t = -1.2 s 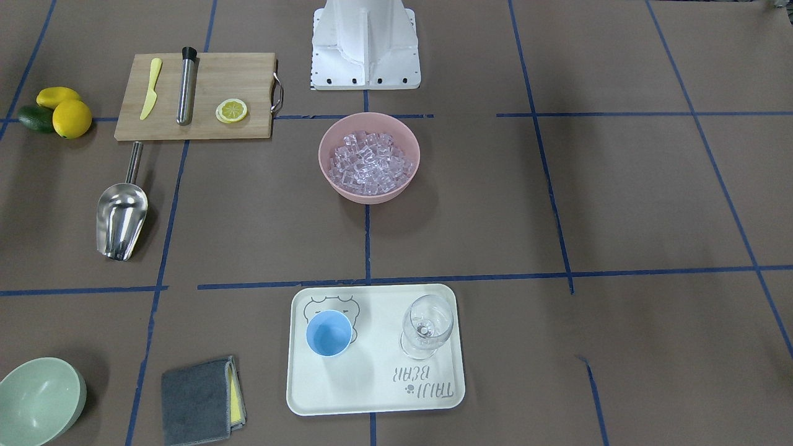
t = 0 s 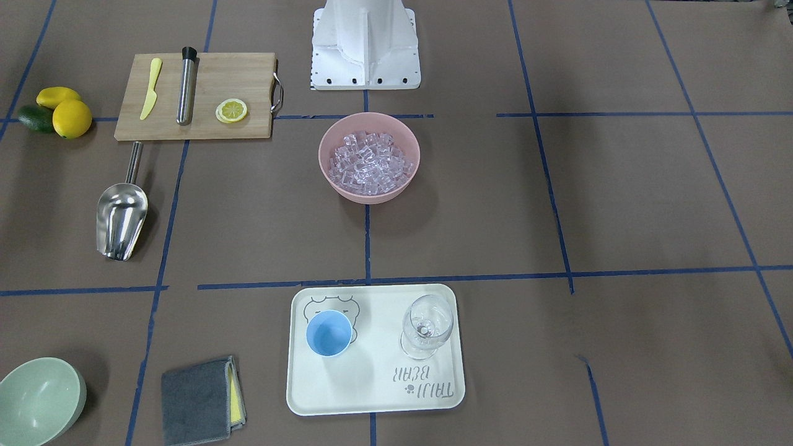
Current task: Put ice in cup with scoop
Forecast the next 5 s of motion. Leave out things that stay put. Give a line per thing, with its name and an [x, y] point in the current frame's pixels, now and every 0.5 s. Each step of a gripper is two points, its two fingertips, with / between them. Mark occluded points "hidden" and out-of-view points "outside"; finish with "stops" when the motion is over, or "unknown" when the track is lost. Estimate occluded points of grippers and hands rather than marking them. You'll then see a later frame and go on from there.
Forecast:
robot's left gripper: outside outside outside outside outside/[749, 177] [674, 209]/[637, 173] [552, 208]/[528, 170] [473, 198]/[459, 161] [436, 185]/[426, 148] [420, 180]/[414, 144] [415, 180]/[411, 146]
robot's right gripper: outside outside outside outside outside outside outside outside outside outside [45, 151]/outside

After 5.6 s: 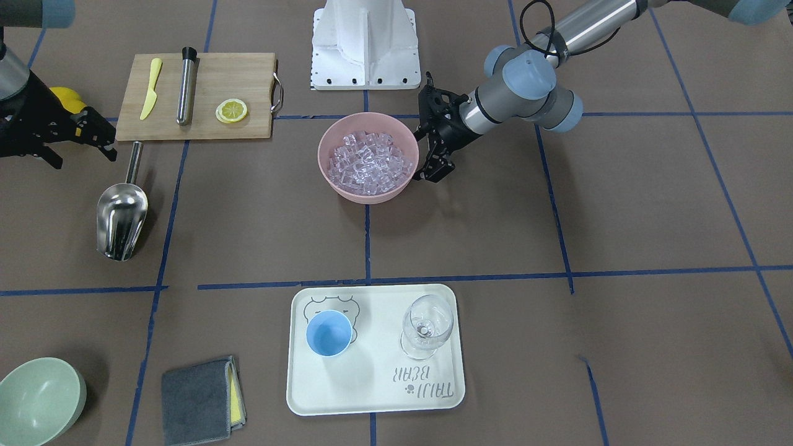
metal scoop: [123, 213] [123, 213] [123, 213] [123, 213] [123, 213] [124, 213] [125, 213] [137, 209] [150, 205] [163, 200] [208, 177]
robot's right gripper: [113, 157]/[62, 164] [149, 152]/[102, 158] [146, 149]/[102, 152] [150, 153]/[114, 155] [156, 153]/[122, 156] [154, 155]/[127, 157] [147, 156]/[135, 157] [146, 156]/[135, 157] [143, 153]/[132, 155] [153, 147]/[143, 151] [186, 138]/[176, 145]

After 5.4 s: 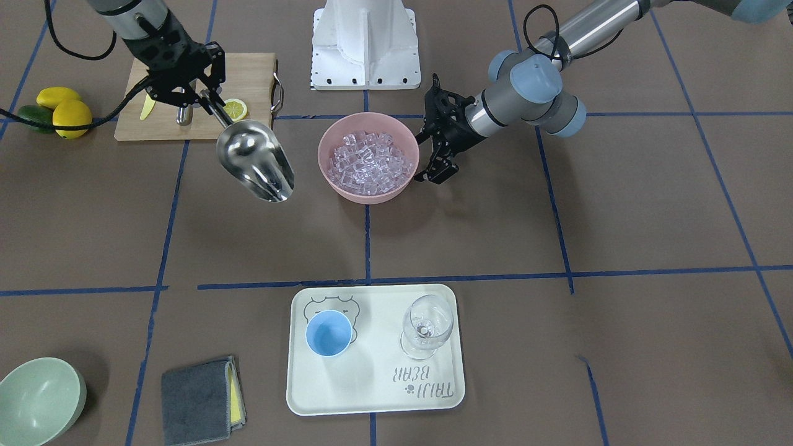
metal scoop: [252, 154] [276, 139] [301, 125] [321, 114] [326, 117] [331, 119] [337, 125] [344, 134] [351, 144] [349, 143] [344, 140]
robot's right gripper: [220, 106]/[211, 113] [244, 77]/[234, 83] [254, 63]/[244, 69] [274, 55]/[265, 61] [284, 55]/[276, 60] [289, 59]/[282, 64] [293, 67]/[286, 72] [306, 92]/[299, 97] [300, 106]/[294, 112] [294, 110]/[287, 116] [293, 106]/[286, 112]

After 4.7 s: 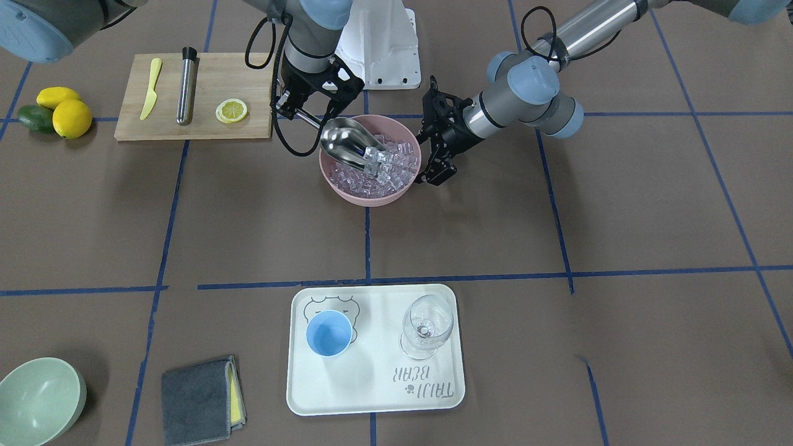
metal scoop: [347, 142] [342, 138] [334, 151] [322, 197] [320, 243] [322, 289] [315, 284] [308, 279] [303, 273] [298, 267] [295, 262]
small cluster of clear ice cubes: [375, 162] [369, 158] [357, 172] [337, 224] [331, 271] [332, 316] [325, 313] [322, 313] [324, 320] [327, 326] [328, 329]
robot's right gripper: [294, 110]/[288, 116] [291, 100]/[284, 107] [279, 99]/[269, 106] [281, 127]/[270, 132] [303, 170]/[290, 175] [304, 198]/[291, 202] [291, 199]/[279, 203] [281, 184]/[268, 188] [272, 176]/[258, 180] [267, 177]/[254, 181] [257, 169]/[244, 173]

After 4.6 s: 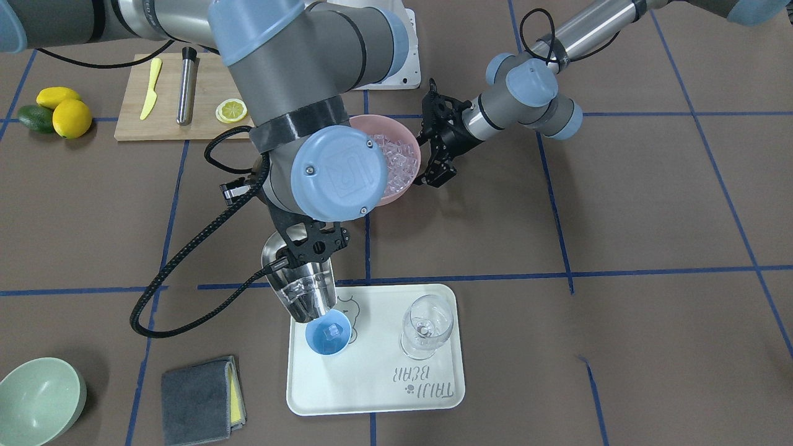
metal scoop: [297, 266] [295, 261] [290, 254] [243, 231] [197, 208] [164, 196] [145, 193] [139, 197] [132, 201] [111, 203] [99, 202]
robot's left gripper: [412, 184]/[409, 150] [412, 184]/[409, 150] [411, 184]/[408, 150] [411, 184]/[408, 149] [420, 191]/[415, 156] [471, 216]/[457, 178] [580, 251]/[551, 212] [774, 250]/[723, 222] outside outside outside
robot's right gripper: [266, 177]/[253, 181] [255, 167]/[241, 172] [253, 164]/[239, 170] [243, 167]/[230, 173] [189, 135]/[175, 139] [149, 118]/[136, 121] [137, 124]/[124, 128] [128, 135]/[115, 138] [126, 135]/[113, 139] [119, 139]/[107, 142] [113, 141]/[101, 142]

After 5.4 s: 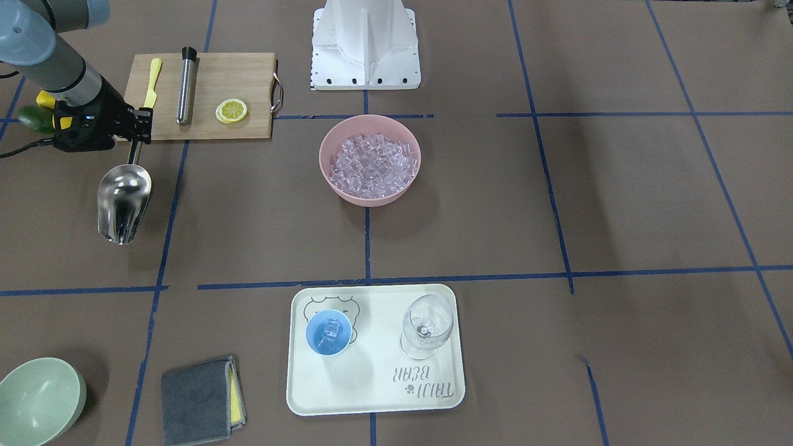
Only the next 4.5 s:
metal scoop: [125, 196] [139, 191] [142, 191] stops
robot's right gripper: [148, 140]/[138, 141] [158, 137]/[148, 137] [161, 136]/[151, 136] [171, 136]/[140, 138] [149, 145]/[105, 149] [46, 160]/outside outside outside stops

